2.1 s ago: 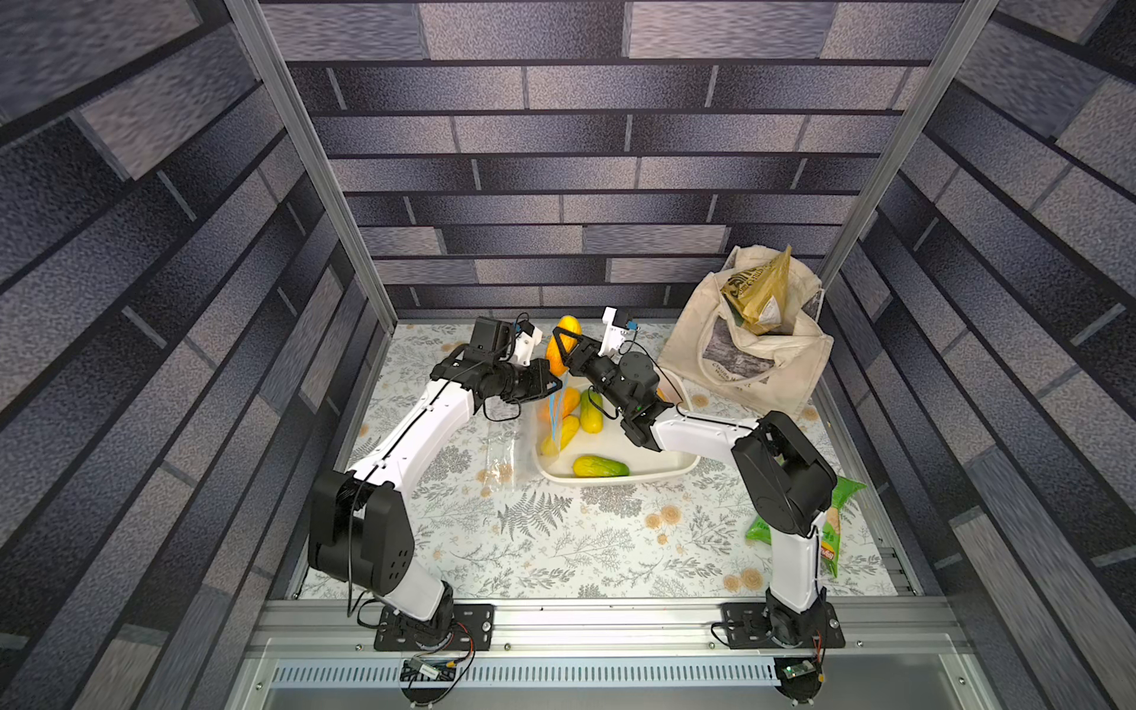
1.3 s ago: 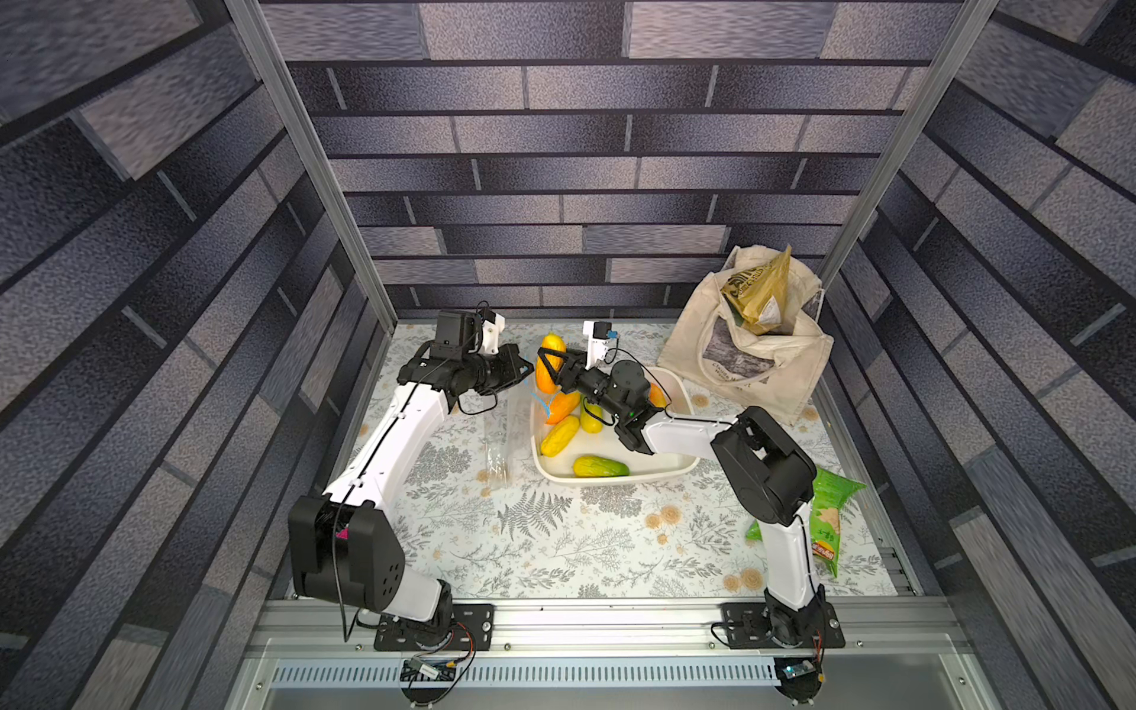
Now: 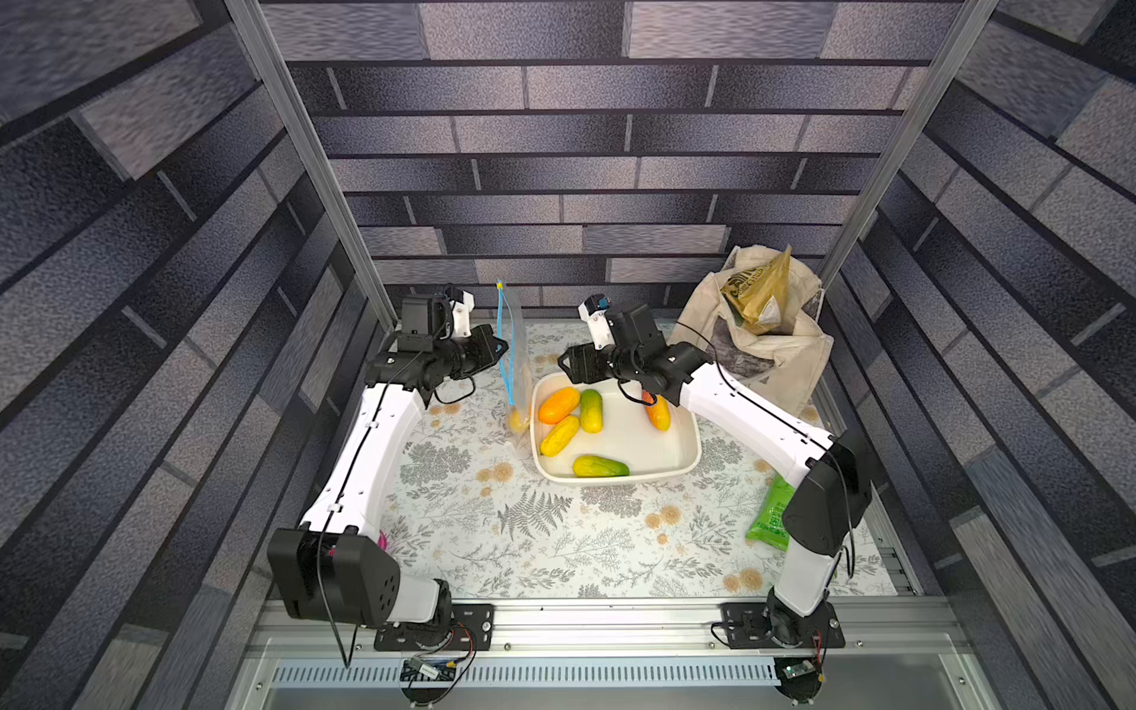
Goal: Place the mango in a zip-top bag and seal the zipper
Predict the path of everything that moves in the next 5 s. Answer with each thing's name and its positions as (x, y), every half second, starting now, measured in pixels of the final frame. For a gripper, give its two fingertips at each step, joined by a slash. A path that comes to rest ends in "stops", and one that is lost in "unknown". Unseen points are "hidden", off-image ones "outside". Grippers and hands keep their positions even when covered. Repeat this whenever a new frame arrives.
clear zip-top bag with blue zipper: (513, 364) (529, 364) (517, 351) (530, 371) (540, 387) (539, 387) (538, 387) (530, 381) (523, 375) stops
green and yellow mango: (591, 410) (598, 410) (600, 410) (593, 368) (584, 302) (581, 302) (579, 316) (554, 313) (527, 309) stops
robot's left gripper: (507, 346)/(507, 346) (522, 353)/(522, 353) (529, 324)/(529, 324) (546, 345)/(546, 345) (571, 352)/(572, 352) (575, 355)/(576, 355) (570, 352)/(570, 352) (548, 334)/(549, 334) (517, 320)/(517, 319) (515, 321)/(515, 321) (502, 319)/(502, 318)
robot's right gripper: (561, 360)/(590, 353) (584, 418)/(613, 412) (592, 413)/(607, 409) (596, 357)/(613, 357) (575, 305)/(589, 308) (572, 302)/(585, 305) (569, 318)/(582, 321) (554, 319)/(568, 317) (520, 314)/(534, 310) stops

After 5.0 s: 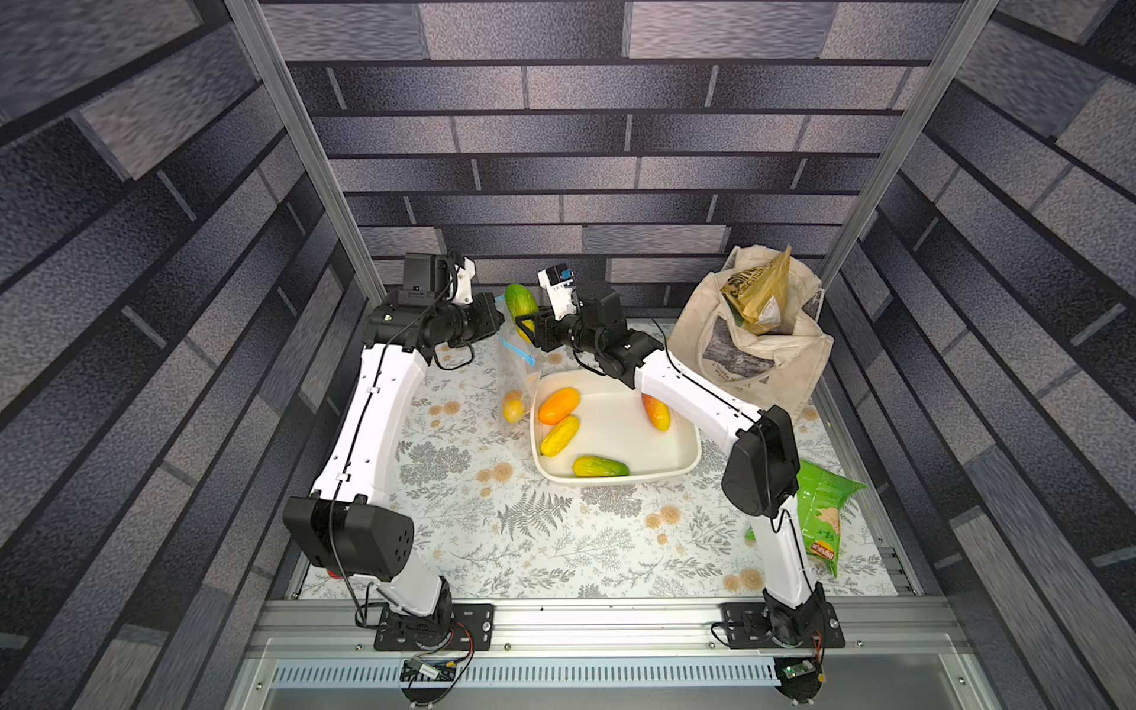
green and yellow mango: (524, 312) (519, 328) (515, 337) (511, 344) (516, 341) (515, 384) stops
robot's left gripper: (503, 319)/(504, 319) (507, 329)/(507, 329) (503, 330)/(504, 330) (500, 333)/(500, 333) (504, 330)/(505, 329) (481, 327)/(481, 327) (477, 349)/(477, 349) (506, 339)/(506, 339) (520, 343)/(521, 343) (518, 333)/(519, 332) (519, 331)/(519, 331)
robot's right gripper: (517, 319)/(533, 313) (513, 334)/(524, 331) (503, 348)/(521, 341) (515, 340)/(540, 330) (520, 323)/(540, 321) (533, 325)/(534, 325) (545, 395)/(570, 389) (623, 383)/(658, 375) (640, 403)/(669, 397) (646, 402)/(659, 398) (631, 398)/(645, 396)

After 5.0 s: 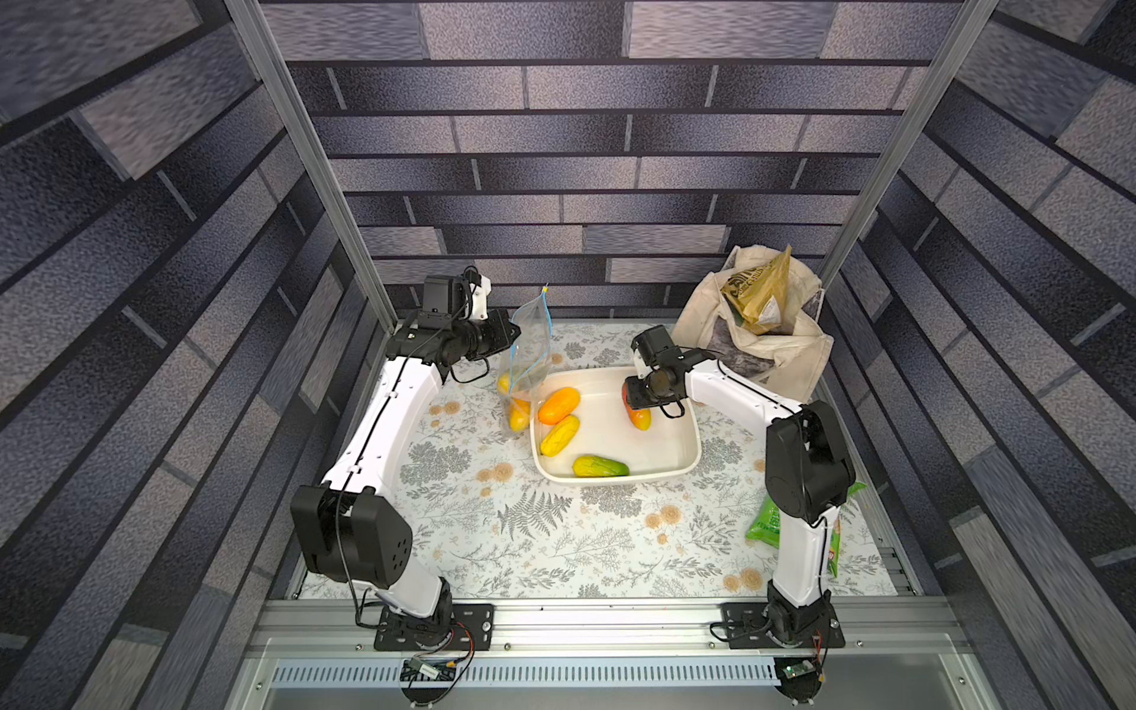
clear zip-top bag with blue zipper: (525, 362) (525, 364) (524, 367) (519, 367) (512, 367) (503, 369) (504, 371) (504, 371) (505, 374) stops
green and yellow mango: (509, 378) (509, 379) (509, 382) (507, 383) (500, 391) (494, 396) (496, 399) (494, 399) stops
red-orange mango: (637, 405) (593, 337) (536, 300) (527, 333) (516, 386) (511, 388) (512, 390) (510, 390) (512, 393) stops
slim yellow mango: (559, 435) (559, 435) (559, 435) (559, 435) (559, 435) (559, 435) (561, 436) (571, 438) (552, 404) (514, 351) (493, 363)
robot's left gripper: (519, 331)/(519, 331) (520, 330)/(520, 329) (520, 329)/(520, 329) (511, 324)/(512, 324) (495, 325)/(495, 324) stops
robot's right gripper: (630, 399)/(644, 397) (591, 298)/(602, 300) (536, 292)/(547, 293) (520, 310)/(544, 307) (565, 337)/(598, 327) (562, 425)/(594, 423) (548, 424)/(577, 433) (568, 422)/(581, 425) (582, 335)/(595, 336) (497, 288)/(509, 286) (482, 319)/(512, 312)

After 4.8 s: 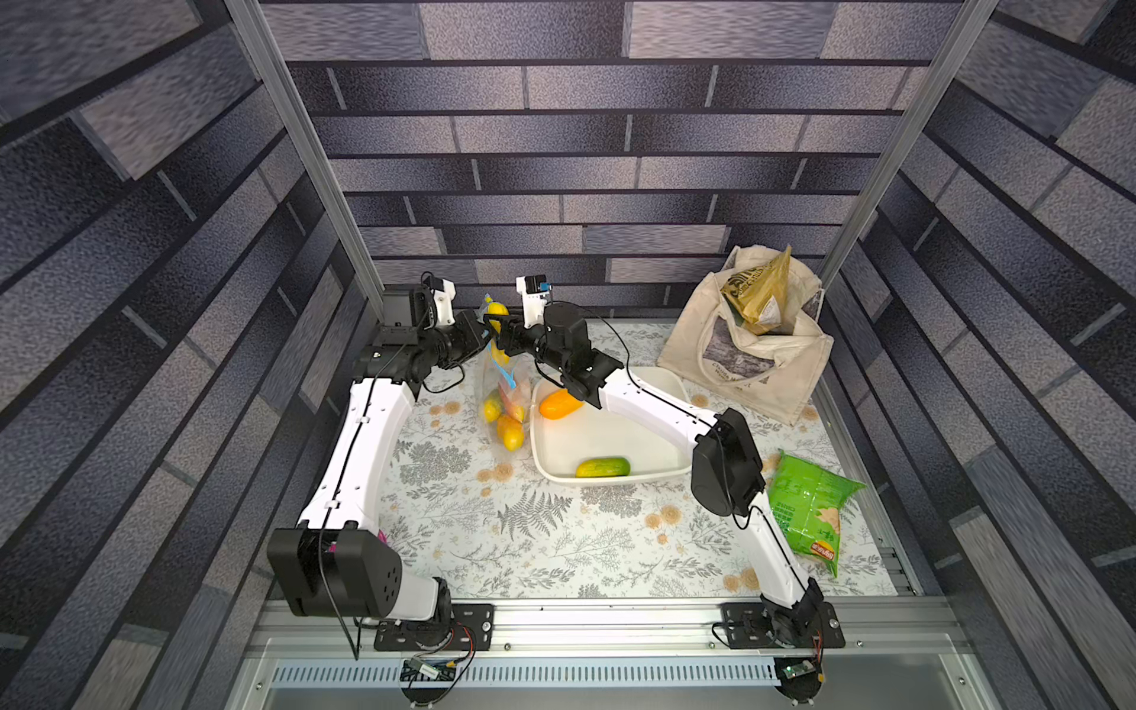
slim yellow mango: (499, 332) (487, 399) stops
large orange mango: (561, 403) (561, 403) (561, 403) (561, 403) (560, 403) (564, 413) (564, 377) (523, 328) (488, 326) (496, 366) (506, 396)
robot's right gripper: (486, 316)/(505, 312) (512, 308)/(549, 302) (561, 371)/(598, 368) (553, 397)/(576, 369) (552, 413)/(571, 384) (559, 422)/(569, 403) (564, 413)/(574, 403) (514, 289)/(530, 289) (479, 327)/(495, 328) (481, 339)/(512, 332) (565, 368)/(605, 346)

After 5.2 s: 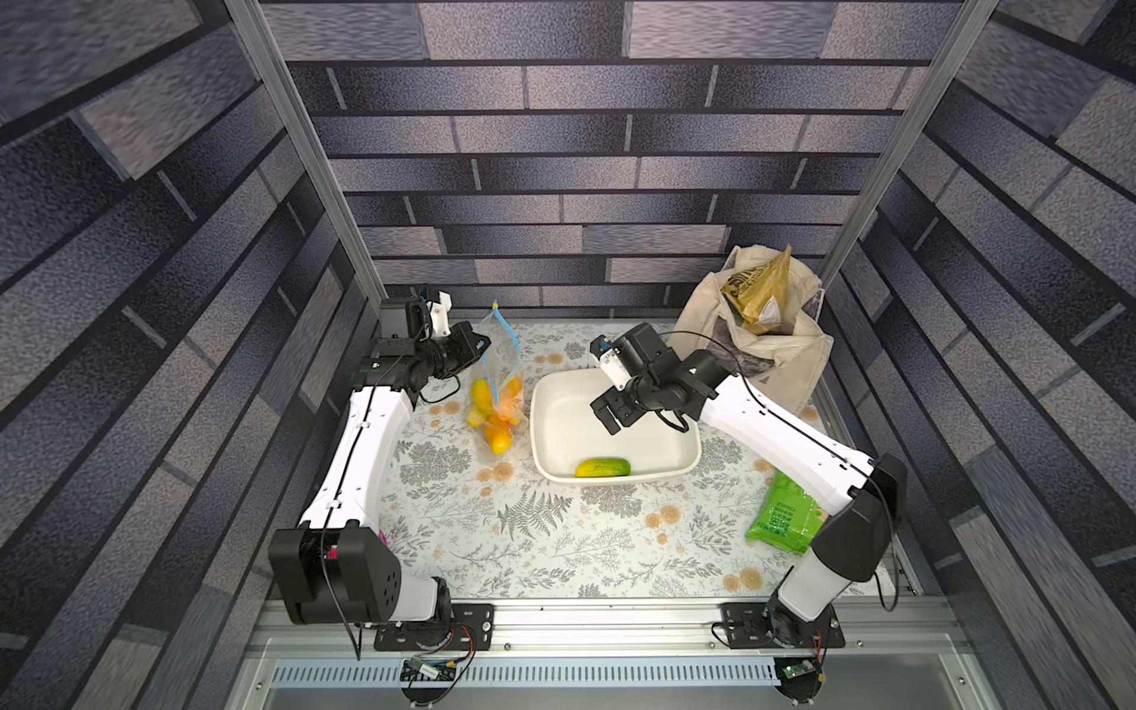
long yellow-green mango: (602, 469) (602, 469) (602, 469) (602, 469) (602, 467) (605, 455) (598, 423) (563, 371) (516, 326) (507, 341) (495, 369)
robot's right gripper: (596, 414)/(631, 385) (603, 445)/(637, 418) (598, 455)/(631, 432) (607, 452)/(628, 420) (607, 465)/(617, 427) (602, 475)/(608, 440) (590, 436)/(598, 421) (554, 302)/(572, 301) (508, 317)/(524, 321) (493, 323)/(525, 323) (506, 371)/(540, 359)

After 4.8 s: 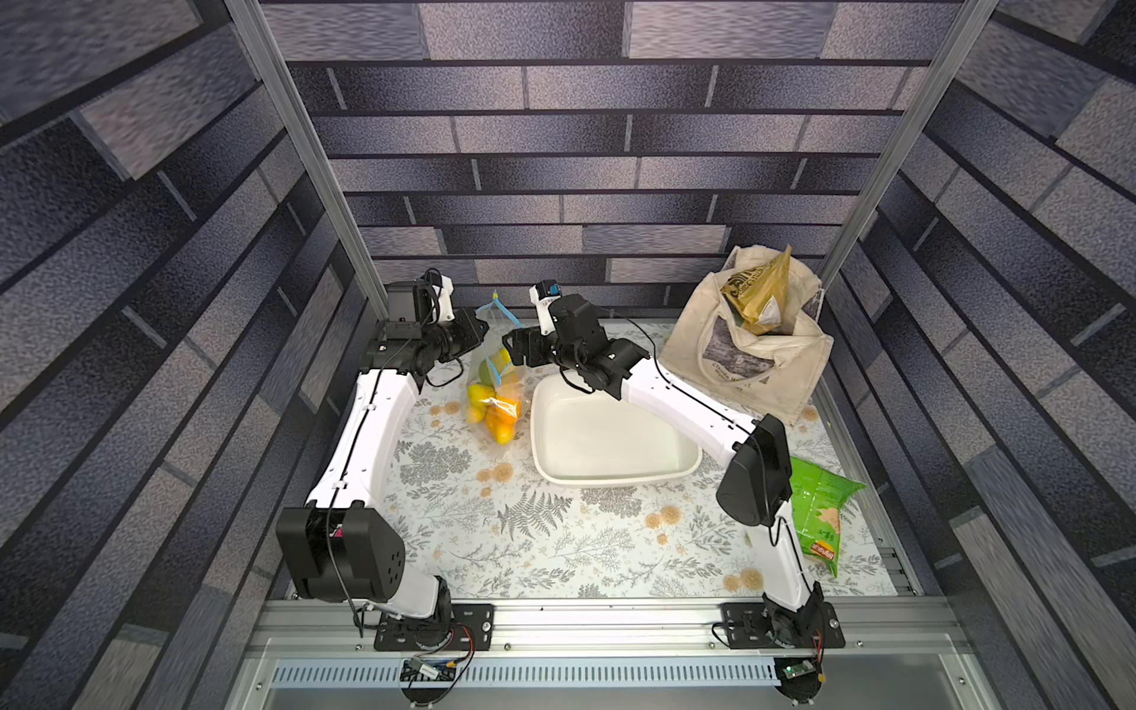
clear zip-top bag with blue zipper: (497, 376) (499, 376) (502, 376) (496, 387) (505, 398) (511, 409) (517, 420) (521, 414) (523, 412) (524, 413) (508, 402)
yellow-orange mango: (501, 426) (502, 425) (504, 424) (497, 443) (507, 461) (513, 469) (512, 472) (509, 469) stops
green and yellow mango: (483, 406) (483, 405) (484, 403) (483, 414) (491, 431) (493, 437) (491, 440) (488, 439) stops
red-orange mango: (506, 406) hidden hidden (507, 410) (515, 424) (523, 435) (525, 446) (525, 439) (525, 437) stops
slim yellow mango: (483, 394) (487, 396) (493, 398) (486, 394) (500, 414) (497, 438) (495, 445) (497, 442) stops
large orange mango: (506, 406) (510, 406) (514, 406) (504, 415) (513, 430) (520, 441) (522, 449) (523, 442) (524, 439) (524, 441) (517, 431)
long yellow-green mango: (495, 367) (495, 371) (498, 374) (494, 380) (507, 396) (506, 404) (508, 410) (509, 407) (510, 406) (511, 408) (493, 403)
robot's left gripper: (486, 326)/(486, 326) (483, 325)/(484, 325) (454, 335)/(468, 323) (414, 328)/(430, 294) (406, 324)/(416, 288) (463, 334)/(470, 301) (470, 317)/(477, 297) (504, 300)/(508, 325) (526, 329)/(526, 353) (531, 343)/(531, 350) (499, 339)/(499, 339)
robot's right gripper: (502, 340)/(536, 334) (473, 393)/(505, 373) (502, 379)/(503, 378) (486, 341)/(486, 340) (507, 388)/(507, 388) (541, 422)/(540, 421) (563, 431)/(563, 430) (573, 414)/(573, 413) (573, 414)/(573, 413) (576, 416)/(577, 415) (573, 407)/(581, 389)

